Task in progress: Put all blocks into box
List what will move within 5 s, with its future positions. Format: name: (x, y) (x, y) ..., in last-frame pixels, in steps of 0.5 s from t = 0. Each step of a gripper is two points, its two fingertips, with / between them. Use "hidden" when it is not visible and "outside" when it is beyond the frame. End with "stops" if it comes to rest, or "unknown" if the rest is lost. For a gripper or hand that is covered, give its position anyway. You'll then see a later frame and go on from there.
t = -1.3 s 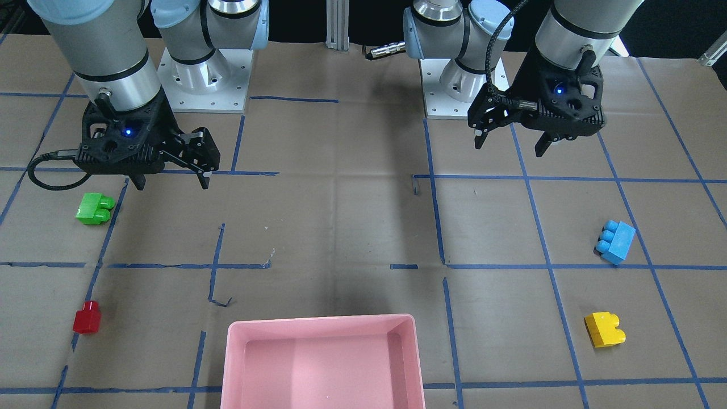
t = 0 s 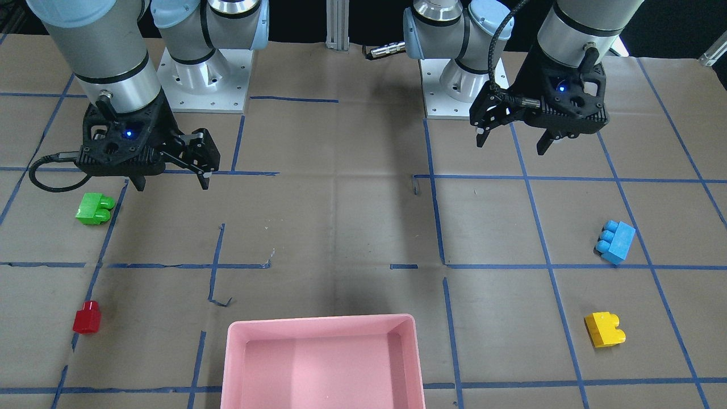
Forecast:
robot's left gripper: (539, 152)/(484, 145) (617, 157)/(564, 154) (700, 179)/(647, 164) (718, 206)/(671, 177) (688, 224)/(650, 193) (671, 243)/(632, 217) (646, 242)/(609, 220) (641, 252)/(605, 232) (631, 257)/(596, 237) (626, 259)/(593, 240) (624, 258)/(600, 244)
robot's right gripper: (204, 187)/(146, 188) (162, 188)/(102, 192) (85, 178)/(24, 185) (71, 189)/(17, 197) (93, 199)/(46, 207) (98, 202)/(55, 206) (103, 197)/(63, 198) (104, 198)/(64, 198) (108, 203)/(67, 203) (112, 207)/(72, 207) (116, 208)/(77, 208)

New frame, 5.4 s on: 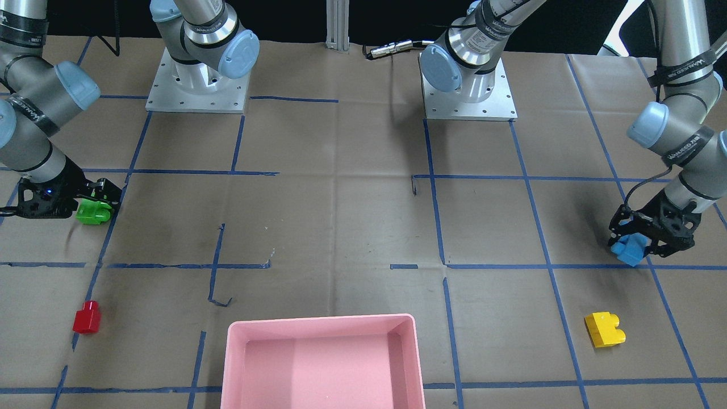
green block: (95, 210) (95, 210) (91, 211) (71, 216) (45, 222) (34, 251) (23, 281) (86, 313) (193, 348) (300, 383) (300, 381)
blue block: (630, 248) (671, 249) (658, 275) (569, 306) (453, 332) (408, 358) (364, 384) (348, 393) stops
robot's left gripper: (634, 258)/(610, 244) (679, 258)/(650, 242) (670, 285)/(636, 269) (598, 311)/(561, 302) (464, 337)/(426, 337) (390, 382)/(353, 387) (392, 395)/(351, 401) (460, 374)/(399, 383) (600, 353)/(541, 363) (703, 340)/(654, 353) (710, 333)/(665, 341)
robot's right gripper: (118, 207)/(79, 207) (117, 206)/(84, 207) (111, 208)/(84, 208) (98, 212)/(71, 212) (69, 221)/(37, 221) (32, 245)/outside (35, 272)/outside (116, 315)/(77, 322) (250, 353)/(214, 359) (328, 373)/(292, 376) (337, 368)/(284, 372)

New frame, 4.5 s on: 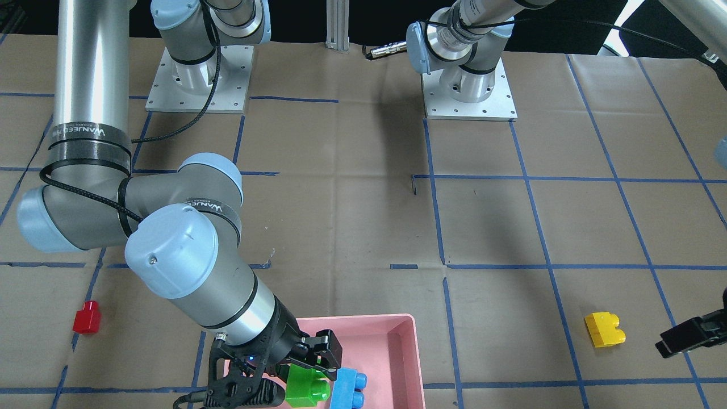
green block: (307, 385) (300, 380) (293, 375) (286, 370) stops
yellow block: (604, 329) (604, 329) (604, 329) (604, 329) (604, 329) (611, 331) (635, 336) (659, 342) (549, 358) (431, 376) (379, 390)
robot's left gripper: (707, 339)/(658, 352) (706, 333)/(662, 341) (653, 333)/(613, 337) (626, 325)/(587, 328) (619, 327)/(581, 328) (616, 328)/(583, 329) (620, 331)/(594, 332) (666, 339)/(635, 338) (622, 368)/(584, 369) (446, 366)/(408, 371) (391, 381)/(357, 387)
robot's right gripper: (329, 373)/(293, 376) (336, 367)/(283, 372) (268, 345)/(211, 354) (156, 308)/(92, 321) (103, 304)/(45, 314) (101, 300)/(50, 305) (103, 299)/(56, 303) (102, 306)/(56, 309) (106, 313)/(60, 316) (113, 318)/(70, 323) (104, 320)/(84, 322)

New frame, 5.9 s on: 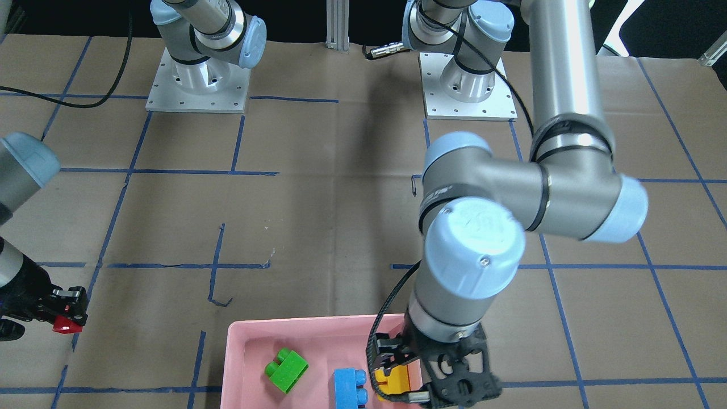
red block: (68, 319) (107, 314) (171, 329) (211, 362) (252, 395) hidden hidden hidden hidden hidden hidden
robot's left gripper: (463, 352)/(405, 361) (545, 284)/(484, 285) (547, 209)/(487, 206) (541, 183)/(483, 178) (537, 174)/(479, 169) stops
robot's right gripper: (84, 319)/(65, 320) (123, 316)/(104, 314) (228, 351)/(211, 348) (284, 389)/(267, 387) (296, 383)/(257, 379) (291, 365)/(243, 364) (233, 317)/(179, 320) (209, 223)/(152, 227) (200, 175)/(143, 176) (208, 170)/(153, 168) (214, 155)/(158, 153)

